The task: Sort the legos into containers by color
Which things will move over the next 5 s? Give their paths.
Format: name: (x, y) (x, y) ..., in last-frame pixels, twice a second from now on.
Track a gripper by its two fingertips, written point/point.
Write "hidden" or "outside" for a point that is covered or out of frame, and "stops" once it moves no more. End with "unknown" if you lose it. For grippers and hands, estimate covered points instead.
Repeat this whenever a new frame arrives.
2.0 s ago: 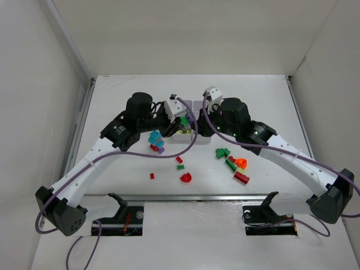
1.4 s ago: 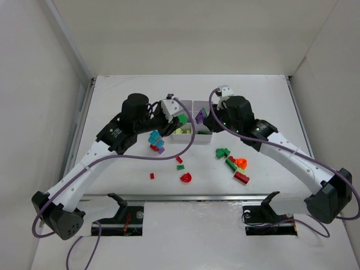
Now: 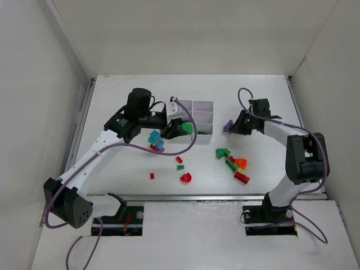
large green lego brick: (187, 128) (190, 125) (192, 124) (193, 126) (193, 126) (185, 116) (178, 107) stops
robot's left gripper: (187, 126)/(188, 132) (189, 125)/(190, 131) (193, 120)/(193, 127) (193, 123)/(193, 130) (194, 124)/(193, 131) (190, 117)/(190, 124) (177, 104)/(181, 109) stops
robot's right gripper: (230, 130)/(231, 131) (225, 128)/(239, 134) (198, 129)/(209, 113) (195, 133)/(199, 119) (193, 132)/(195, 124) (196, 129)/(199, 122) (204, 126)/(209, 125) (204, 122)/(210, 122) (203, 123)/(209, 124) (204, 127)/(210, 127) (203, 130)/(209, 130)

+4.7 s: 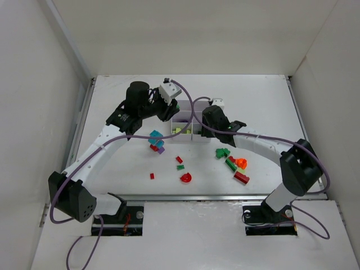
large green lego brick: (176, 107) (177, 109) (180, 116) hidden (202, 131) (203, 131) hidden (204, 131) stops
robot's left gripper: (175, 104)/(179, 109) (175, 104)/(179, 109) (180, 114)/(182, 119) (199, 125)/(201, 130) (199, 120)/(202, 126) (199, 122)/(201, 128) (202, 124)/(205, 133) (201, 121)/(205, 132) (188, 107)/(195, 119) (174, 111)/(181, 122) (173, 112)/(180, 123)
robot's right gripper: (203, 130)/(209, 130) (199, 130)/(211, 130) (201, 117)/(215, 117) (227, 109)/(241, 112) (232, 111)/(246, 114) (236, 111)/(250, 113) (239, 110)/(254, 113) (234, 112)/(253, 115) (232, 119)/(249, 123) (226, 121)/(243, 121) (225, 127)/(242, 125)

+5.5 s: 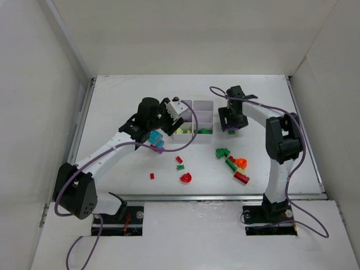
purple lego brick: (232, 127) (231, 127) hidden (213, 94) (213, 96) (213, 97) (213, 97) (215, 97) (229, 96) (229, 97) (230, 99)
flat green lego plate: (231, 131) (230, 129) (226, 106) (212, 97) (207, 95) (207, 97) (207, 98) (206, 98) hidden hidden hidden
robot's left gripper: (173, 113)/(180, 124) (174, 113)/(181, 124) (185, 106)/(191, 128) (205, 92)/(209, 117) (206, 86)/(210, 111) (206, 87)/(210, 110) (208, 93)/(210, 112) (207, 93)/(209, 109) (191, 105)/(196, 119) (189, 119)/(197, 128) (196, 119)/(206, 127)
robot's right gripper: (224, 130)/(238, 128) (225, 130)/(237, 128) (219, 100)/(231, 97) (208, 102)/(213, 95) (206, 105)/(211, 98) (206, 105)/(211, 98) (206, 105)/(211, 99) (205, 105)/(211, 98) (224, 97)/(234, 97) (226, 99)/(236, 99) (227, 101)/(237, 102)

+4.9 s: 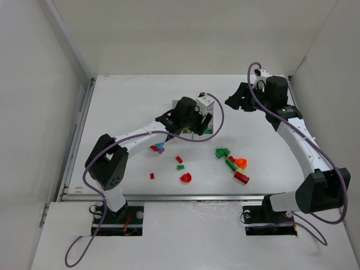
purple lego brick: (229, 99) (233, 100) (234, 100) (234, 100) hidden hidden hidden hidden hidden hidden (179, 120)
robot's left gripper: (197, 118)/(206, 126) (198, 120)/(208, 126) (199, 122)/(209, 128) (198, 122)/(210, 129) (198, 114)/(211, 122) (146, 104)/(163, 108) (135, 117)/(155, 120) (136, 116)/(156, 119) (137, 116)/(157, 119) (138, 117)/(158, 120) (138, 116)/(160, 121)
robot's right gripper: (226, 101)/(236, 102) (230, 101)/(240, 102) (231, 102)/(241, 103) (231, 103)/(241, 103) (229, 104)/(240, 105) (191, 113)/(203, 112) (175, 114)/(187, 114) (176, 118)/(189, 117) (174, 117)/(187, 116) (173, 116)/(188, 115) (175, 113)/(191, 111)

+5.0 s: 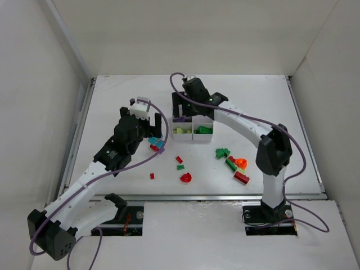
green lego brick: (227, 152) (227, 152) (227, 152) (227, 152) (227, 152) (227, 149) (217, 134) (199, 129) stops
robot's left gripper: (138, 116)/(160, 121) (145, 113)/(166, 122) stops
robot's right gripper: (175, 113)/(191, 111) (211, 138)/(227, 133) (224, 149)/(233, 145) (225, 153)/(232, 149) (225, 150)/(228, 149) (226, 150)/(229, 148) (216, 133)/(219, 131) (199, 124)/(202, 122) (196, 126)/(199, 124) (193, 128)/(203, 122) (203, 132)/(215, 127)

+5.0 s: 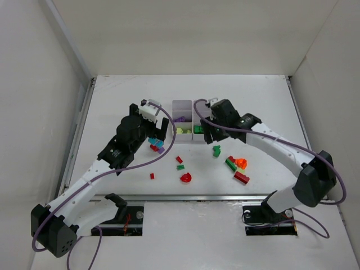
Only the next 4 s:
green lego brick: (217, 153) (217, 153) (217, 153) (217, 153) hidden hidden hidden (209, 131) (209, 131)
robot's right gripper: (205, 139)/(217, 135) (211, 154)/(223, 151) (213, 154)/(221, 153) (215, 155)/(220, 154) (209, 143)/(214, 142) (210, 131)/(214, 131) (207, 131)/(213, 130) (201, 127)/(215, 125) (214, 145)/(227, 144)

